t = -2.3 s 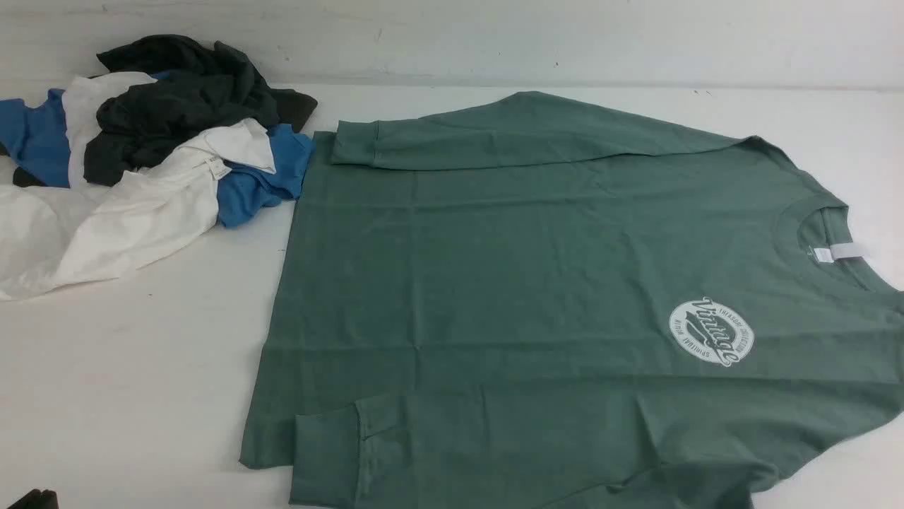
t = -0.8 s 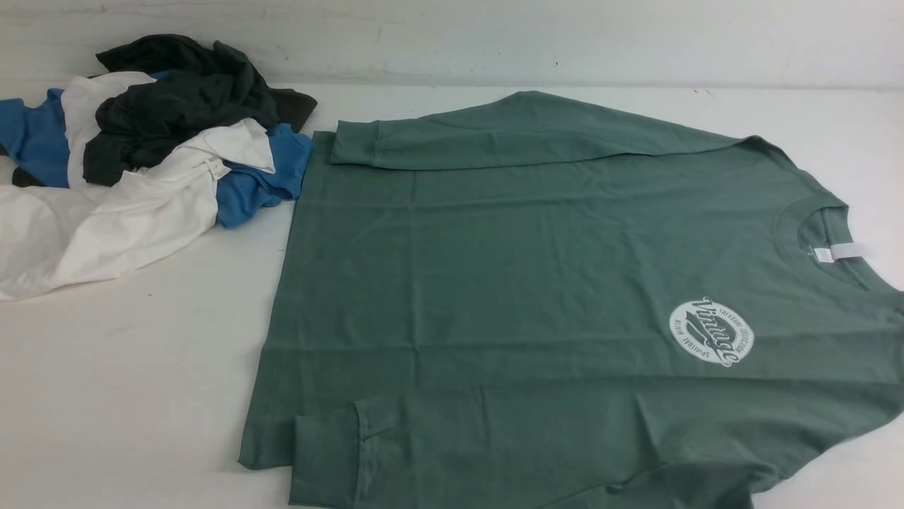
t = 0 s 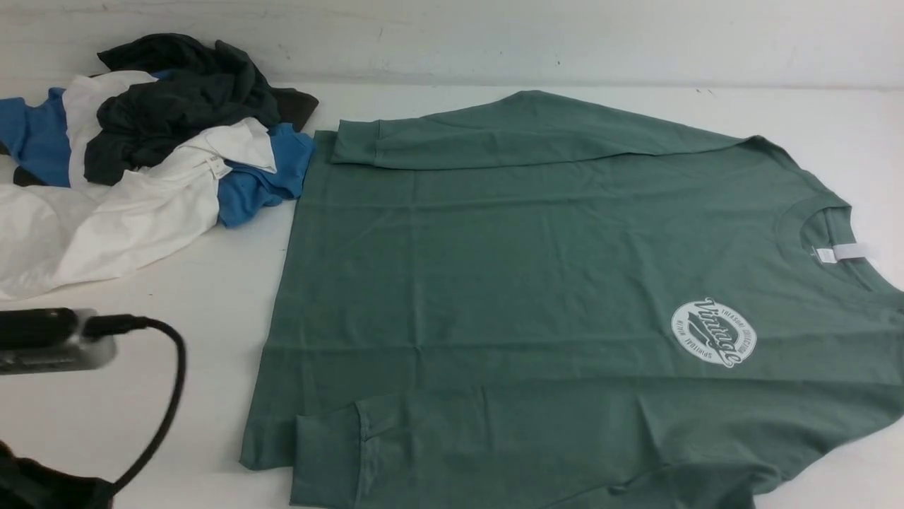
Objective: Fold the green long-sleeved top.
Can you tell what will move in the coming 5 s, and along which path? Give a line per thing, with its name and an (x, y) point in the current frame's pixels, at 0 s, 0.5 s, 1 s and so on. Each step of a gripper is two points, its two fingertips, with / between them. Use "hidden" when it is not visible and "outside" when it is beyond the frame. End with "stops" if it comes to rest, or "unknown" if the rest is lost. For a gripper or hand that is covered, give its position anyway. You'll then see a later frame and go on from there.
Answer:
green long-sleeved top: (565, 311) (565, 311) (565, 311) (565, 311) (560, 303) (555, 294) (549, 286) (549, 286) (549, 286) (550, 289) (551, 293)
robot's left gripper: outside (216, 479)/(216, 479) (290, 430)/(302, 433) (300, 435)/(338, 439) (316, 423)/(316, 423) (335, 119)/(335, 119) (330, 156)/(331, 156) (324, 190)/(329, 192) (327, 211)/(336, 215) (298, 329)/(298, 329) (240, 376)/(240, 376)
robot's right gripper: outside outside outside (900, 460)/(901, 460) (899, 460)/(900, 460) (896, 439)/(897, 439) (892, 426)/(892, 426) (892, 426)/(892, 426) (876, 359)/(876, 359) (728, 371)/(728, 371) (637, 394)/(638, 394)

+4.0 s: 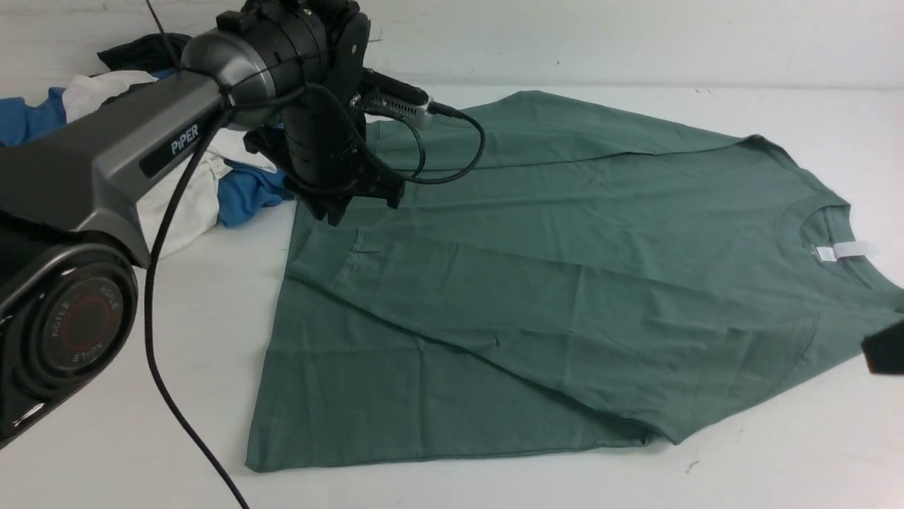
green long-sleeved top: (549, 286) (550, 289) (551, 293) (552, 297) (590, 353) (599, 370) (600, 375) (600, 375) (600, 375) (601, 376) (603, 383)
robot's left gripper: (327, 211)/(336, 215) (298, 329)/(298, 329) (240, 376)/(240, 376) (212, 358)/(212, 358) (213, 359)/(213, 359) (257, 285)/(257, 285) (340, 209)/(352, 209) (354, 228)/(389, 231) (369, 236)/(380, 236) (363, 201)/(363, 201) (345, 222)/(346, 222)
robot's right gripper: (876, 359)/(876, 359) (728, 371)/(728, 371) (637, 394)/(638, 394) (651, 437)/(652, 436) outside outside (829, 437)/(830, 437) (845, 443)/(845, 443) (845, 443)/(845, 443) (866, 420)/(867, 420) outside

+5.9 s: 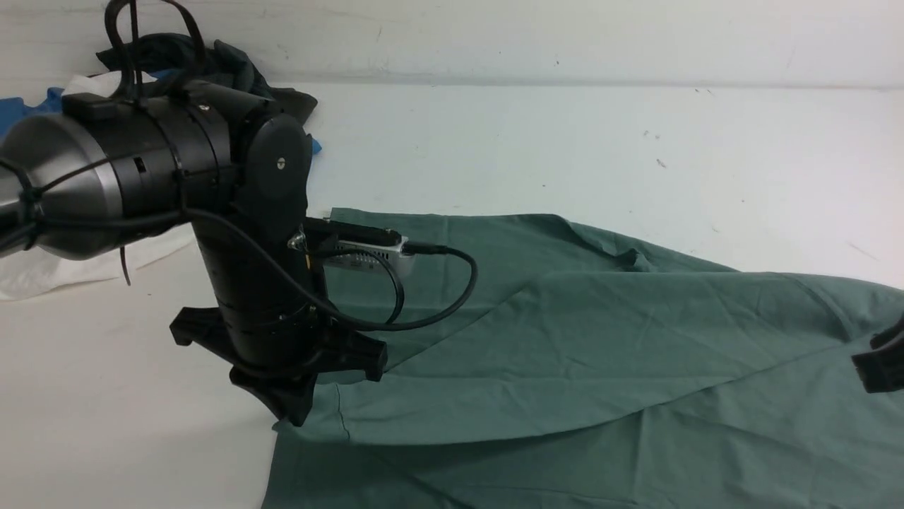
robot's left gripper: (295, 414)/(296, 414) (271, 407)/(310, 416) (355, 399)/(355, 399) (370, 444)/(370, 444) (371, 444)/(371, 444) (373, 442)/(373, 442) (379, 436)/(379, 436) (330, 380)/(330, 380) outside outside outside
robot's right gripper: (891, 352)/(892, 352) (881, 355)/(882, 354) (783, 202)/(784, 202) (668, 211)/(689, 208) (626, 271)/(653, 264) (650, 214)/(653, 213) (647, 206)/(666, 200) (728, 93)/(741, 89) (791, 290)/(791, 290) (808, 420)/(808, 420) (820, 408)/(820, 408)

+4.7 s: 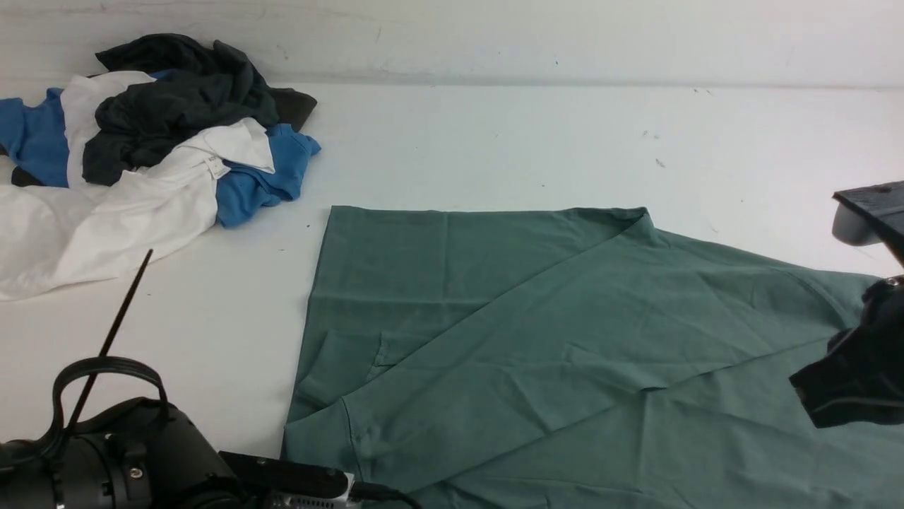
green long-sleeved top: (606, 393) (606, 393) (606, 393) (596, 401) (593, 404) (593, 404) (591, 403) (583, 359) (574, 316) (568, 290) (576, 294)
robot's left gripper: outside outside outside outside outside outside outside (213, 260)/(216, 260) (292, 135)/(294, 135) (314, 152)/(316, 151) (294, 150)/(321, 147)
robot's right gripper: (818, 411)/(818, 411) (816, 408)/(816, 408) (804, 409)/(804, 409) outside outside outside outside (757, 368)/(760, 364) (712, 208)/(715, 205) (664, 220)/(667, 218) (639, 218)/(666, 204)

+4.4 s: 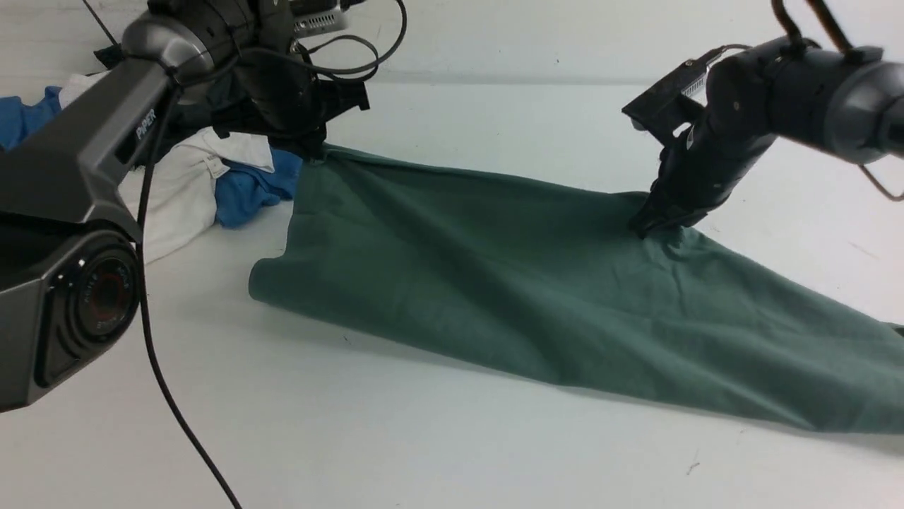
green long-sleeved top: (566, 290) (575, 294) (584, 298) (592, 301) (592, 303) (592, 304) (602, 302) (612, 302) stops
robot's left gripper: (313, 150)/(315, 150) (299, 155)/(320, 153) (297, 122)/(302, 122) (358, 185)/(358, 185) (316, 302)/(316, 302) (310, 310)/(310, 310) (308, 312)/(308, 312) (308, 314)/(308, 314) (313, 222)/(313, 222) (345, 177)/(347, 177) (342, 174)/(373, 176)
robot's right gripper: (669, 219)/(671, 216) (642, 220)/(663, 208) (679, 185)/(718, 170) (859, 252)/(859, 252) (894, 340)/outside (853, 339)/(898, 344) (889, 338)/(891, 338) outside outside (842, 268)/(852, 269) (838, 269)/(846, 270)

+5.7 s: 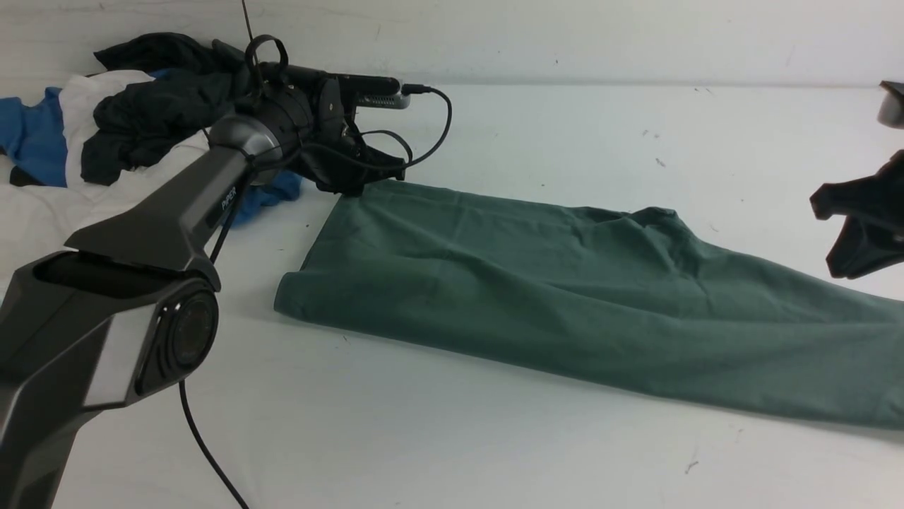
green long-sleeved top: (612, 303) (604, 296) (595, 292) (593, 294) (590, 297) (589, 297) (589, 297) (588, 298) (587, 296) (587, 284) (586, 271)
robot's left gripper: (361, 188)/(361, 188) (364, 118)/(364, 118) (355, 135)/(366, 137) (338, 141)/(342, 143) (360, 280)/(360, 280) (340, 242)/(340, 242) (313, 233)/(313, 233) (285, 209)/(285, 209) (278, 192)/(278, 192) (242, 271)/(242, 271) (272, 275)/(272, 275)
robot's right gripper: (835, 269)/(843, 269) (833, 268)/(840, 269) (826, 272)/(834, 273) (887, 239)/(896, 239) outside outside (895, 344)/outside (882, 380)/outside outside outside (602, 125)/(612, 125)

